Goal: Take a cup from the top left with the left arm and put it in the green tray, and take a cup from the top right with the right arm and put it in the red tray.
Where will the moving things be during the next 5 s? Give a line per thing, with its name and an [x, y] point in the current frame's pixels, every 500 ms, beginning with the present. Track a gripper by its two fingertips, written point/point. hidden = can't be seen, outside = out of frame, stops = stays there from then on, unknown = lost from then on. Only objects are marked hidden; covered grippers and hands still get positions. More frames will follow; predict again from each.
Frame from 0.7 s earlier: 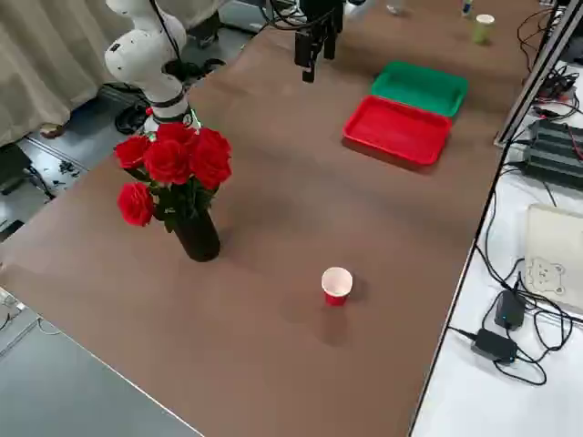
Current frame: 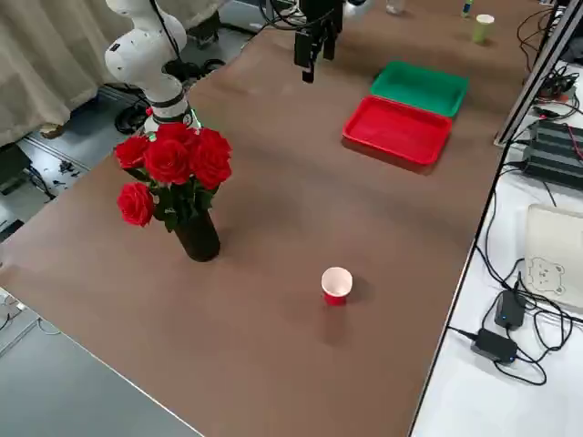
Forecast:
red paper cup: [336, 286] [336, 286] [336, 286] [336, 286] [338, 286] [339, 286] [343, 278] [357, 240] [372, 202] [386, 162] [398, 115]
robot's left gripper: outside outside outside [478, 17]/[480, 7] [480, 23]/[482, 15] [478, 26]/[478, 24] [486, 17]/[486, 17] [470, 19]/[470, 18] [442, 30]/[442, 29] [424, 62]/[424, 62] [424, 72]/[424, 72]
robot's right gripper: [309, 82]/[328, 60] [305, 144]/[324, 120] [324, 208]/[340, 182] [342, 246]/[354, 219] [341, 271]/[352, 244] [343, 278]/[352, 254] [345, 274]/[349, 264] [344, 273]/[344, 272] [363, 232]/[363, 231] [398, 147]/[399, 147] [408, 108]/[408, 107]

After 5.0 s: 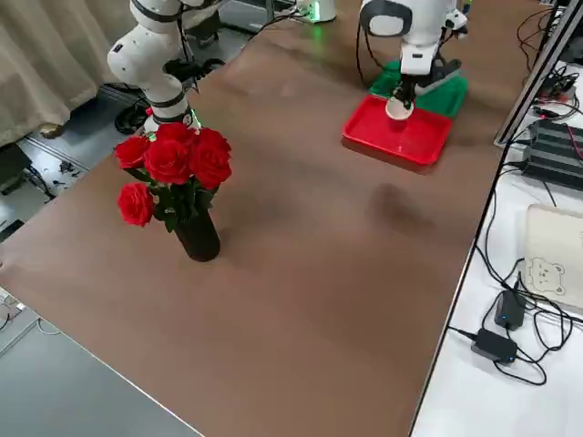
robot's left gripper: [424, 72]/[424, 72] [425, 78]/[422, 72] [453, 48]/[444, 40] outside outside outside outside outside stops
robot's right gripper: [408, 108]/[408, 107] [404, 98]/[405, 98] [403, 112]/[403, 112] [399, 116]/[402, 113] [395, 115]/[409, 105] [398, 108]/[419, 96] [407, 128]/[433, 114] [373, 153]/[398, 133] [354, 141]/[377, 119] [332, 90]/[355, 69] [317, 69]/[342, 49]

